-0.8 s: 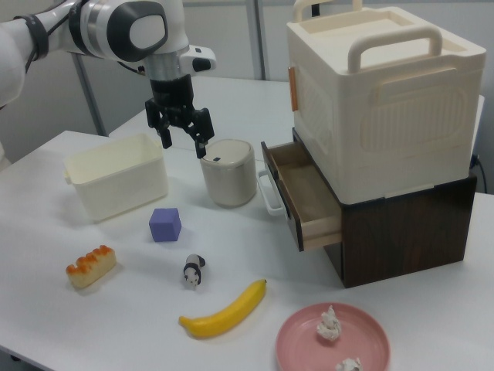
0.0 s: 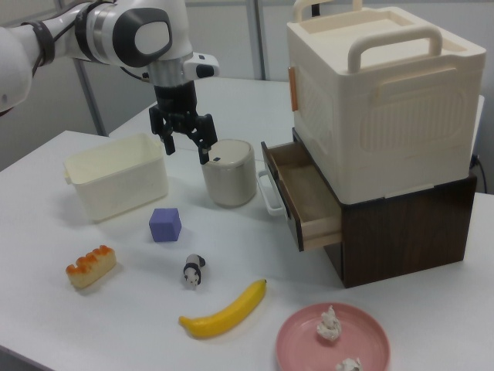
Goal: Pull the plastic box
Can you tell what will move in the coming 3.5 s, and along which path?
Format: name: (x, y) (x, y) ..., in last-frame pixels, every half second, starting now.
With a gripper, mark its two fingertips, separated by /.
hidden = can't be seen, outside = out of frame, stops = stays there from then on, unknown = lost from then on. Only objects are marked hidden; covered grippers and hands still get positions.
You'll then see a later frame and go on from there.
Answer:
cream plastic box: (118, 177) (118, 177) (118, 177) (118, 177) (118, 177) (118, 177) (121, 182) (124, 187)
black robot gripper: (170, 154)/(204, 163) (164, 158)/(205, 159) (142, 162)/(181, 159) (120, 167)/(157, 159) (99, 172)/(134, 159) (98, 177)/(134, 165) (101, 174)/(137, 162) (104, 171)/(141, 160)

